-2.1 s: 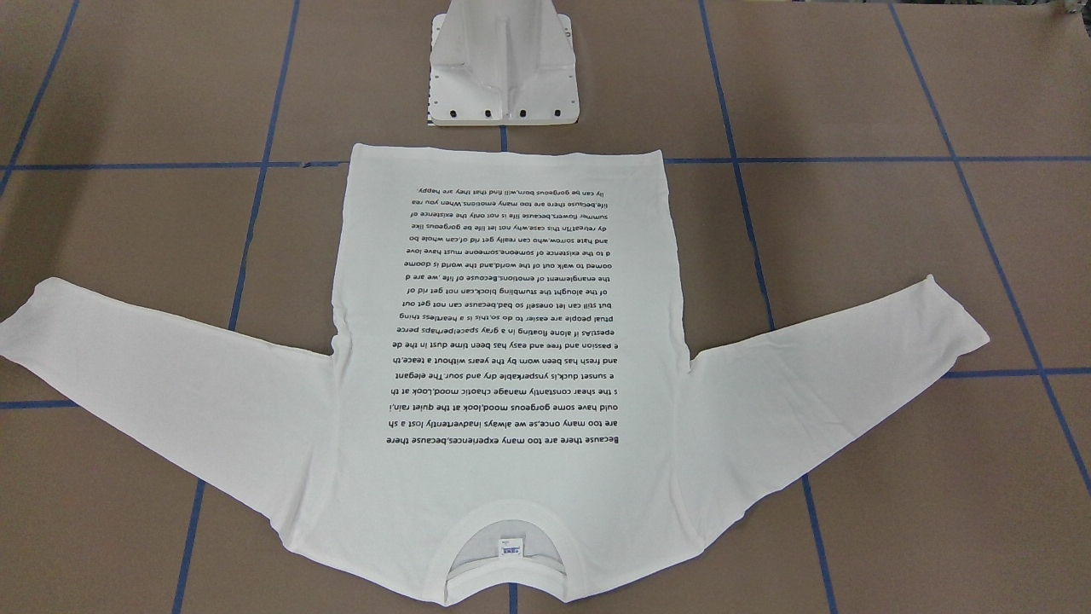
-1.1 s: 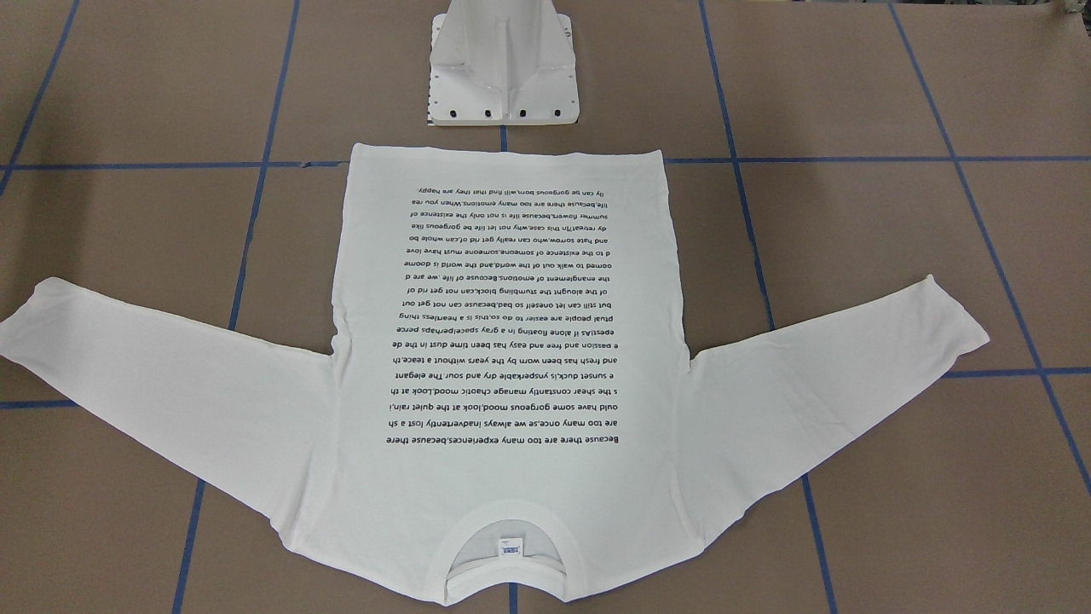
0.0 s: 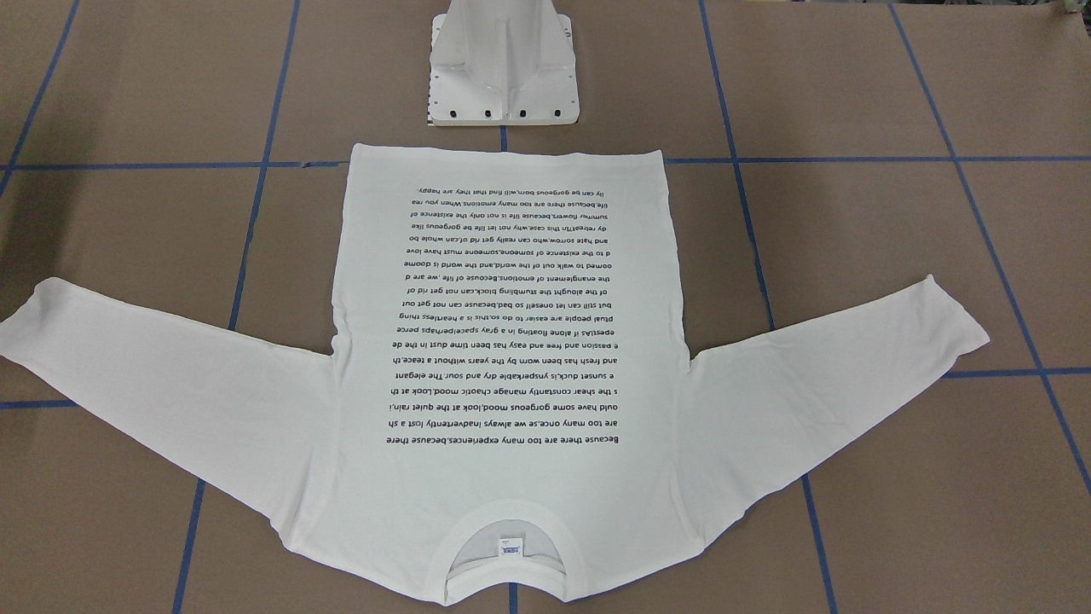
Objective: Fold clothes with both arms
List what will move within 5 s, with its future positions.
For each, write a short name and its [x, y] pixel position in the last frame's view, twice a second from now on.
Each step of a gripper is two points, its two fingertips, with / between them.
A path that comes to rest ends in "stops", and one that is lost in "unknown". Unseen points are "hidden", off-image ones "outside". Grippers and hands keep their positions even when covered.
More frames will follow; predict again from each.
white long-sleeved shirt with black text: [505, 379] [505, 379] [505, 379] [505, 379] [504, 378] [502, 378] [501, 377] [516, 378] [534, 379] [550, 379] [552, 379]
robot's right gripper: outside [15, 348]/outside [27, 336]/outside [26, 332]/outside [12, 336]/[9, 337] outside [0, 320]/[0, 320] [81, 320]/[81, 320] [318, 298]/[318, 298] [543, 324]/[542, 324] [639, 349]/[639, 349]

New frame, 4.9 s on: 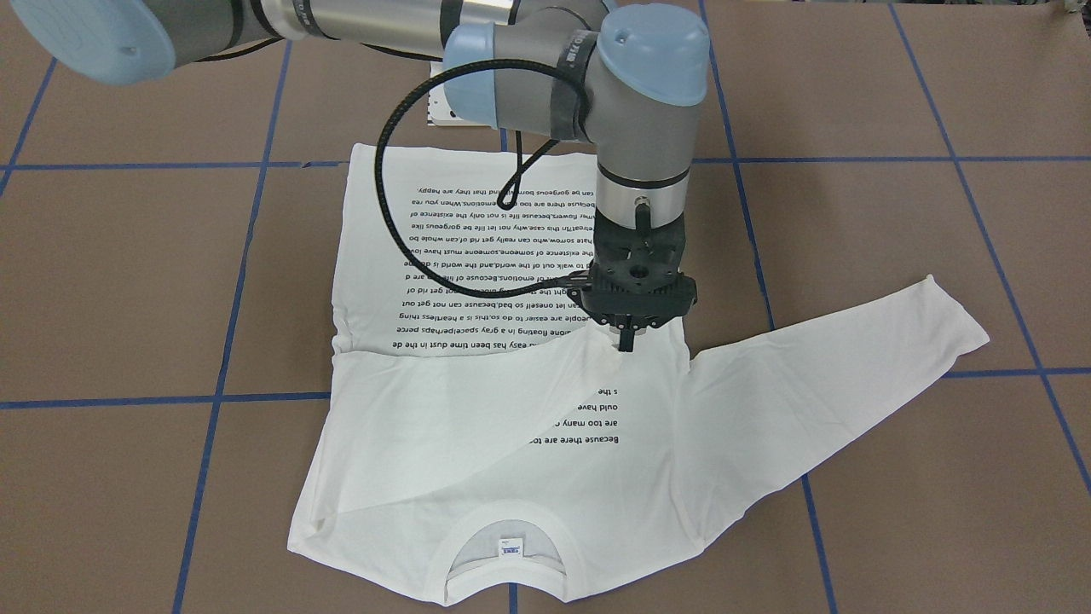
robot's left gripper: outside outside outside outside outside/[1051, 225] [1049, 289]/[984, 256] [980, 298]/[926, 267] [960, 298]/[913, 269] [947, 296]/[919, 279] [927, 288]/[926, 287] [961, 307]/[959, 306]
robot's right gripper: [625, 348]/[625, 348] [682, 364]/[664, 362] [700, 381]/[622, 368] [540, 448]/[452, 438] [227, 430]/[132, 444] outside outside outside stops

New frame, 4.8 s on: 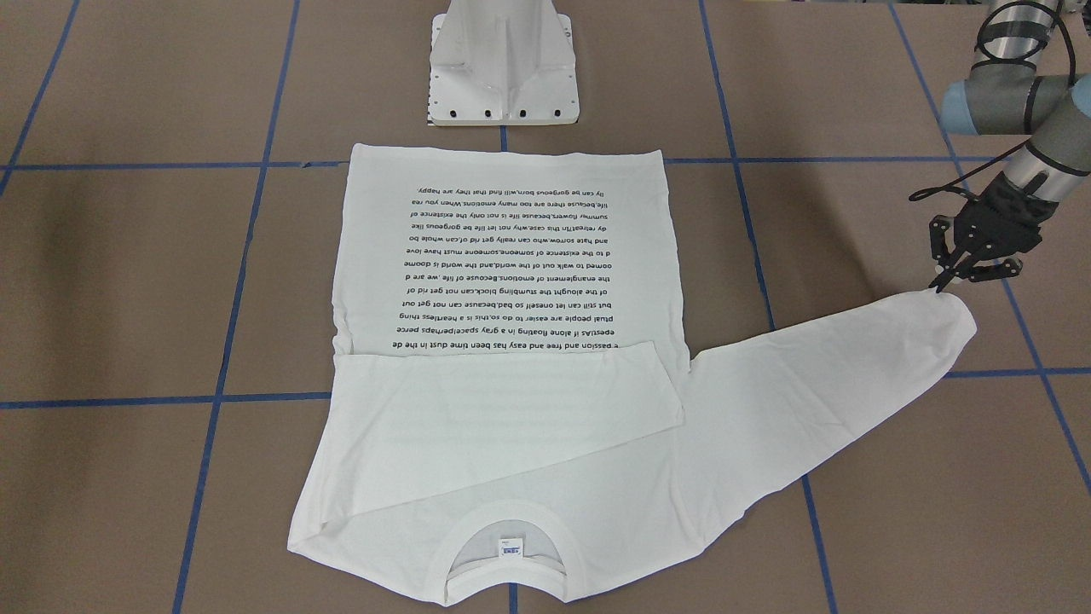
white long-sleeved shirt with black text: [552, 379] [551, 382] [536, 381] [519, 380] [503, 379] stops
robot's left gripper: [934, 291]/[933, 290] [971, 340]/[970, 339] [866, 395]/[864, 394] [564, 355]/[563, 354] [408, 312]/[407, 311] [397, 297]/[378, 283] [481, 326]/[427, 287] [623, 306]/[566, 264] [735, 230]/[674, 195] [726, 175]/[671, 149] [681, 161]/[642, 150]
robot's right gripper: outside outside outside outside outside outside outside [121, 259]/[44, 275] [273, 184]/[207, 192] [325, 137]/[268, 141] [328, 129]/[272, 134]

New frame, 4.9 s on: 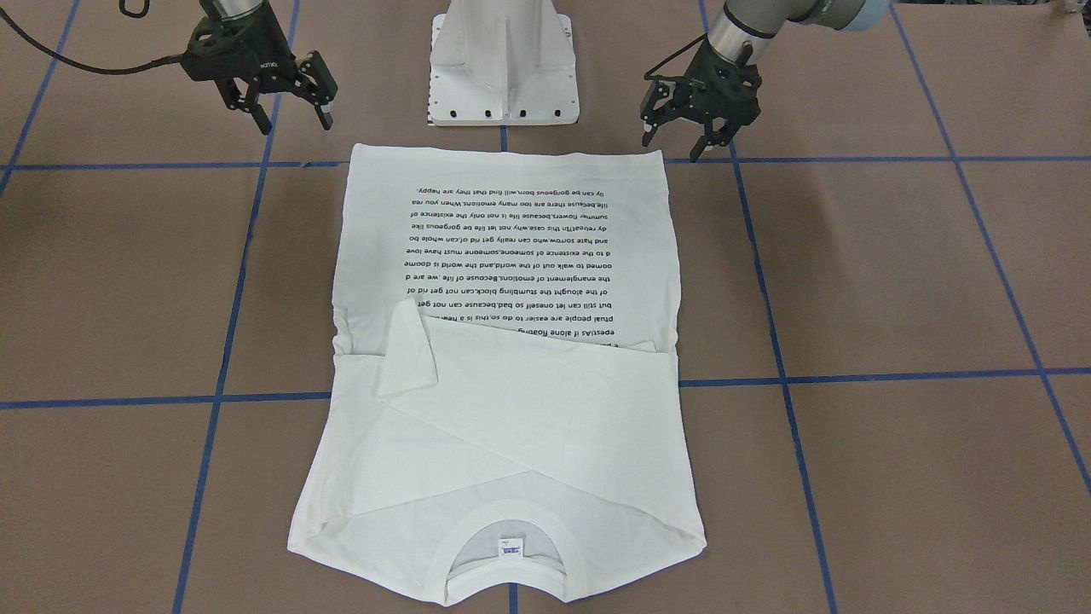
robot's left gripper: [689, 161]/[645, 146] [678, 167]/[642, 158] [671, 166]/[645, 159] [665, 163]/[644, 159] [662, 163]/[642, 159] [649, 156]/[647, 156] [639, 150]/[638, 150] [627, 148]/[627, 147] stops
robot's right gripper: [328, 129]/[272, 134] [329, 129]/[273, 133] [330, 129]/[274, 133] [330, 129]/[275, 134] [330, 129]/[275, 134] [332, 128]/[276, 133] [348, 124]/[298, 126] [376, 147]/[340, 143] [382, 155]/[347, 148] [380, 158]/[347, 151] [377, 159]/[353, 154]

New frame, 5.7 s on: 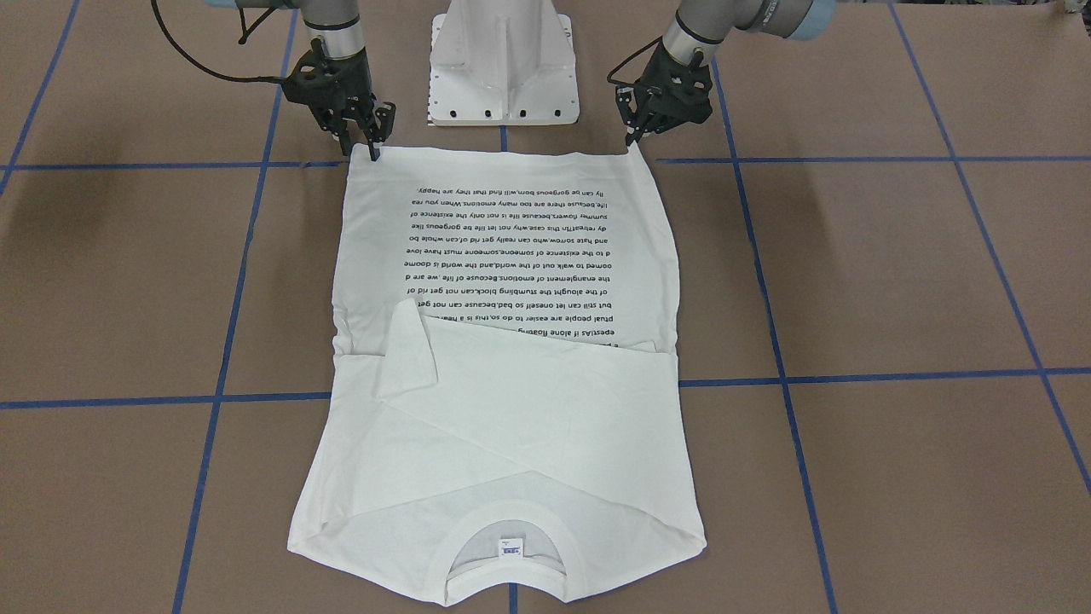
white long-sleeved shirt with black text: [501, 379] [496, 345] [492, 312] [490, 303] [490, 318] [491, 334] [492, 360] [493, 372] stops
robot's left gripper: [629, 146]/[628, 146] [628, 146]/[627, 145] [629, 110]/[628, 110] [652, 18]/[651, 18] [662, 91]/[661, 90] [694, 207]/[693, 207] [665, 342]/[663, 341] [665, 420]/[663, 420] [671, 426]/[668, 426] [701, 404]/[653, 390] [683, 315]/[627, 292]
robot's right gripper: [377, 160]/[348, 155] [365, 158]/[362, 158] [348, 112]/[346, 112] [320, 34]/[318, 33] [298, 59]/[296, 58] [271, 171]/[268, 171] [295, 337]/[292, 336] [300, 424]/[297, 423] [291, 431]/[288, 431] [301, 434]/[256, 423] [302, 429]/[234, 416]

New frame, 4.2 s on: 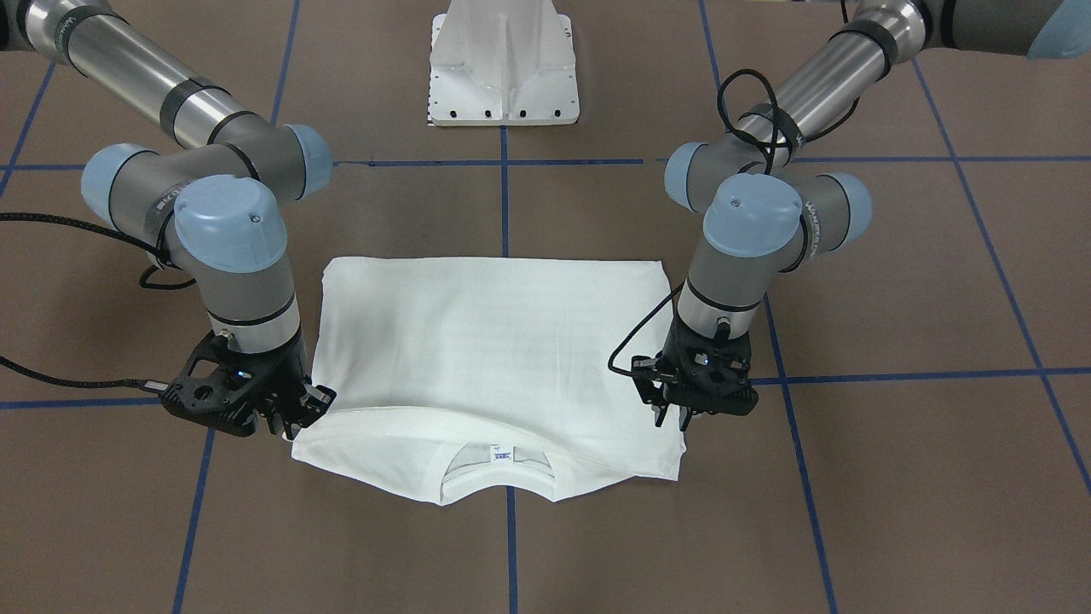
white long-sleeved shirt with black text: [494, 372] [494, 373] [494, 373] [494, 373] [501, 371] [510, 367] [520, 362] [583, 391] [645, 423] [649, 433] [651, 438]
robot's left gripper: [679, 425]/[662, 422] [707, 370]/[646, 348] [672, 298]/[618, 276] [671, 287]/[622, 273] [662, 286]/[625, 277] [646, 280]/[628, 276] [662, 270]/[661, 270] [791, 359]/[789, 358] [821, 505]/[819, 505] [827, 549]/[814, 546] [866, 515]/[790, 493]
robot's right gripper: [291, 433]/[282, 430] [302, 431]/[237, 417] [304, 428]/[235, 416] [307, 428]/[238, 416] [308, 427]/[240, 415] [310, 427]/[241, 415] [312, 427]/[244, 415] [329, 416]/[260, 406] [366, 393]/[300, 384] [426, 378]/[361, 369] [517, 388]/[456, 371]

